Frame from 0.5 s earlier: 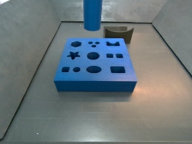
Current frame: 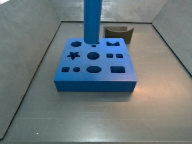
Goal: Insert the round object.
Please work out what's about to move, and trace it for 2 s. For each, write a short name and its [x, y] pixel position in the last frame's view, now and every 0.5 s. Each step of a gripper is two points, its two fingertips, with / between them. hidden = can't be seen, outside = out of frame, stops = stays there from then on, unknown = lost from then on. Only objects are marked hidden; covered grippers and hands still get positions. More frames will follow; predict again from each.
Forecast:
blue cylinder peg: [92, 16] [89, 27] [93, 33] [98, 42] [98, 47]
blue block with shaped holes: [95, 65] [95, 65] [96, 65] [99, 65] [99, 65]
robot gripper: outside [80, 17]/[99, 18] [85, 25]/[103, 25] [91, 35]/[107, 36] [91, 40]/[107, 40]

